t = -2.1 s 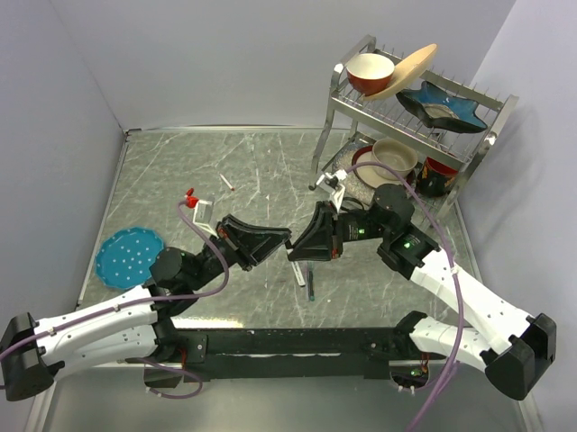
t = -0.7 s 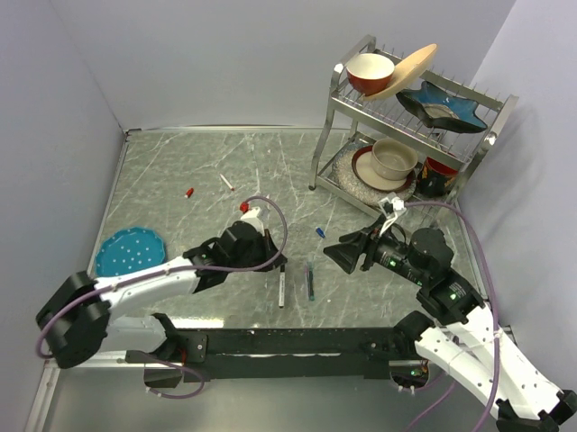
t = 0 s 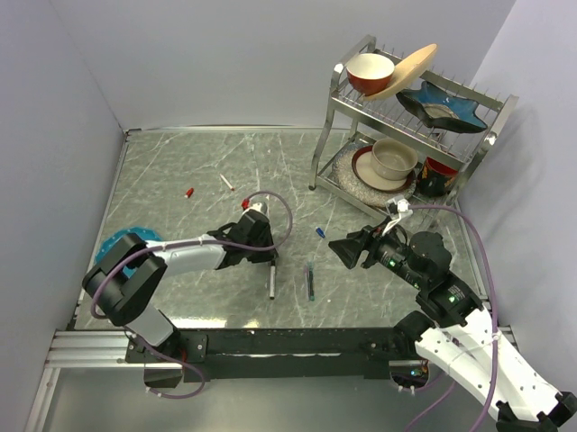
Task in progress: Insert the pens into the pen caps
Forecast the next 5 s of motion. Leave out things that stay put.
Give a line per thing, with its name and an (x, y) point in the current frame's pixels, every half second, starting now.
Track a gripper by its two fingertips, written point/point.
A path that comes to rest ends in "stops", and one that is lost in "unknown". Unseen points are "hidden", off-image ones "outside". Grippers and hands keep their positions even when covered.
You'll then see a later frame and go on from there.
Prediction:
white marker with black cap: (272, 278) (286, 278) stops
white pen with blue tip: hidden (252, 233) (252, 233) (252, 233) (256, 236) (264, 242) (272, 247) (279, 247) (280, 246) (279, 244) (275, 243)
robot's left gripper: (272, 256)/(277, 255) (256, 234)/(265, 231) (244, 239)/(253, 237) (249, 235)/(251, 235) (246, 236)/(248, 236) (250, 245)/(252, 245) (270, 245)/(271, 244) (280, 246)/(280, 246) (281, 246)/(281, 246) (279, 247)/(283, 248) (284, 248)/(284, 248)
robot's right gripper: (329, 242)/(347, 234) (332, 241)/(349, 233) (333, 241)/(348, 234) (333, 241)/(348, 234) (332, 241)/(347, 234) (325, 238)/(340, 234) (309, 232)/(321, 232) (288, 232)/(298, 232) (279, 236)/(282, 236) (277, 231)/(277, 231) (275, 230)/(280, 230)

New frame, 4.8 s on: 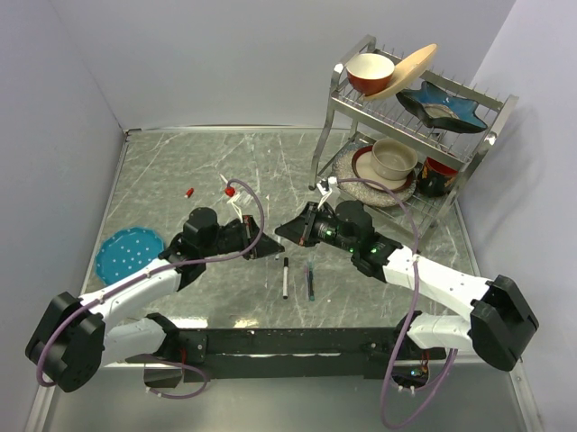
white pen with blue tip: (279, 243) (266, 242) (255, 241) (249, 242) (247, 243) (246, 242) (250, 250) (256, 254) stops
blue pen cap: hidden (320, 232) (320, 232) (320, 232) (320, 232) hidden (307, 227) (281, 224) (261, 222) (259, 226) (258, 229)
robot's left gripper: (283, 248)/(283, 248) (274, 248)/(274, 248) (258, 245)/(258, 245) (253, 245)/(253, 245) (252, 247)/(253, 247) (252, 247)/(252, 247) (252, 250)/(253, 250) (264, 262)/(264, 262) stops
robot's right gripper: (277, 230)/(277, 230) (285, 211)/(296, 208) (300, 219)/(312, 213) (315, 225)/(325, 220) (315, 230)/(325, 225) (317, 231)/(323, 228) (313, 229)/(313, 229) (272, 213)/(272, 213) (261, 214)/(261, 214) (259, 218)/(259, 218) (257, 222)/(258, 222)

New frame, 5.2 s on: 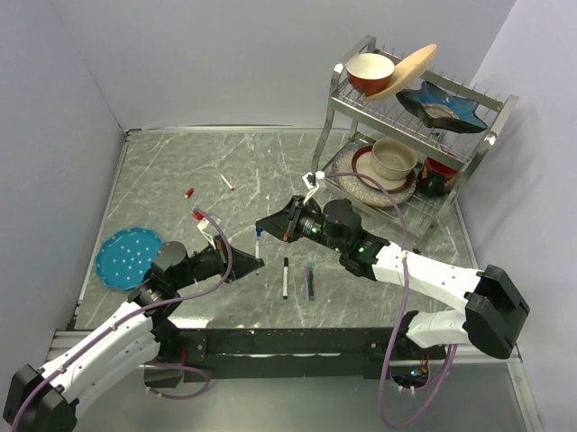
white pen with blue tip: (257, 256) (257, 256) (257, 258) (258, 263) (257, 264) (254, 265) (251, 265) (252, 263) (258, 264) (273, 272) (276, 273)
blue pen cap: (259, 229) (258, 232) (257, 239) (259, 245) (258, 247) (255, 248) (252, 248) (252, 246) (258, 248) (273, 256) (275, 258)
robot's left gripper: (262, 261)/(262, 261) (262, 261)/(262, 261) (261, 262)/(262, 262) (261, 264)/(262, 264) (261, 269)/(261, 269) (256, 271)/(256, 271) (254, 264)/(254, 264) (242, 242)/(242, 242) (259, 274)/(260, 274) (272, 278)/(276, 278) (256, 250)/(277, 245)
robot's right gripper: (258, 222)/(258, 222) (258, 224)/(258, 224) (256, 233)/(257, 233) (257, 239)/(258, 239) (258, 245)/(258, 245) (255, 249)/(255, 249) (250, 239)/(251, 239) (266, 238)/(283, 233) (288, 249)/(309, 242) (303, 246)/(324, 240) (311, 246)/(332, 239)

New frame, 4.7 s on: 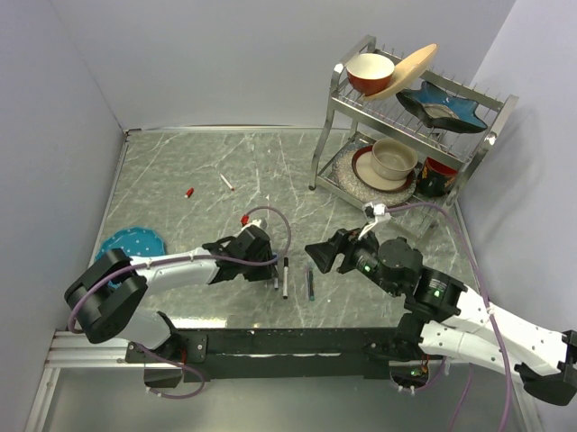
white pen with red tip: (227, 182) hidden (227, 182) (226, 183) (225, 184) (221, 206) (251, 222) (259, 238) (260, 239) (278, 237) (297, 235)
robot's left gripper: (269, 275)/(277, 274) (230, 211)/(248, 201) (214, 183)/(228, 174) (215, 187)/(228, 179) (215, 185)/(222, 181) (218, 197)/(218, 197) (251, 215)/(251, 215) (259, 231)/(259, 231) (259, 233)/(259, 233) (249, 228)/(258, 222) (208, 191)/(208, 191)
robot's right gripper: (307, 246)/(328, 239) (311, 251)/(331, 243) (304, 250)/(324, 240) (302, 250)/(323, 240) (301, 250)/(322, 240) (295, 254)/(315, 244) (275, 259)/(292, 252) (264, 252)/(273, 249) (256, 248)/(260, 247) (264, 242)/(264, 242) (296, 243)/(296, 243)

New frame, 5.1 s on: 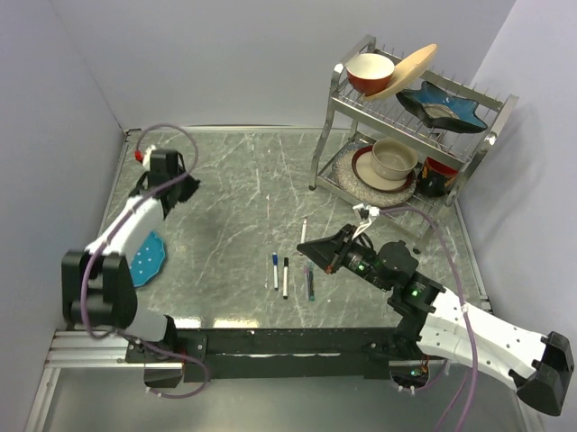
white pen with red tip: (303, 234) (306, 239) (307, 241) (308, 241) (307, 241) (309, 242) (312, 242) (315, 242) (316, 241) (316, 244) (315, 246)
red pen cap: hidden (189, 193) (189, 193) (202, 205) hidden hidden (213, 219) (213, 219) (214, 219) (214, 229) (218, 235)
robot's left gripper: (197, 185)/(197, 185) (185, 181)/(185, 181) (186, 188)/(186, 188) (200, 199)/(200, 199) (221, 215)/(221, 215) (206, 214)/(207, 213) (212, 216)/(214, 212) (212, 217)/(215, 209) (210, 225)/(214, 214) (210, 224)/(211, 221) (213, 234)/(213, 234)
robot's right gripper: (299, 244)/(299, 244) (304, 248)/(304, 248) (305, 249)/(305, 249) (305, 249)/(305, 249) (305, 250)/(305, 250) (306, 250)/(306, 250) (308, 251)/(308, 251) (312, 251)/(312, 251) (313, 250)/(313, 250) (315, 251)/(315, 251) (313, 255)/(313, 255)

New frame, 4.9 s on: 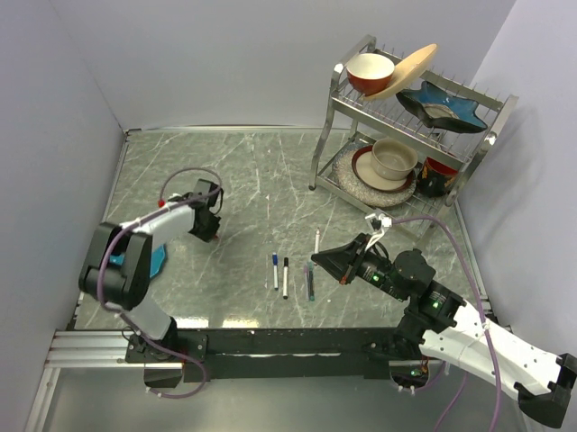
white pen with red tip: (316, 246) (300, 247) (260, 264) (256, 261) (252, 259) (252, 258) (252, 256) (252, 256) (252, 256) (250, 249) (249, 241)
red pen cap: (214, 238) (253, 214) (252, 227) (246, 229) (247, 230) (246, 231) (246, 233) (245, 235) (245, 237) (244, 230) (245, 223)
robot's left gripper: (213, 234)/(213, 234) (254, 213)/(254, 213) (253, 226)/(253, 226) (247, 228)/(247, 229) (247, 229)/(248, 229) (247, 229)/(247, 229) (247, 231)/(247, 231) (248, 239)/(249, 239) (246, 238)/(246, 238) (245, 235)/(246, 236) (246, 231)/(250, 235)
robot's right gripper: (313, 255)/(313, 255) (297, 257)/(297, 257) (259, 271)/(259, 271) (255, 270)/(255, 270) (251, 269)/(251, 269) (251, 269)/(251, 269) (251, 267)/(251, 267) (253, 269)/(253, 269) (254, 265)/(254, 265) (252, 262)/(252, 262) (250, 252)/(250, 252)

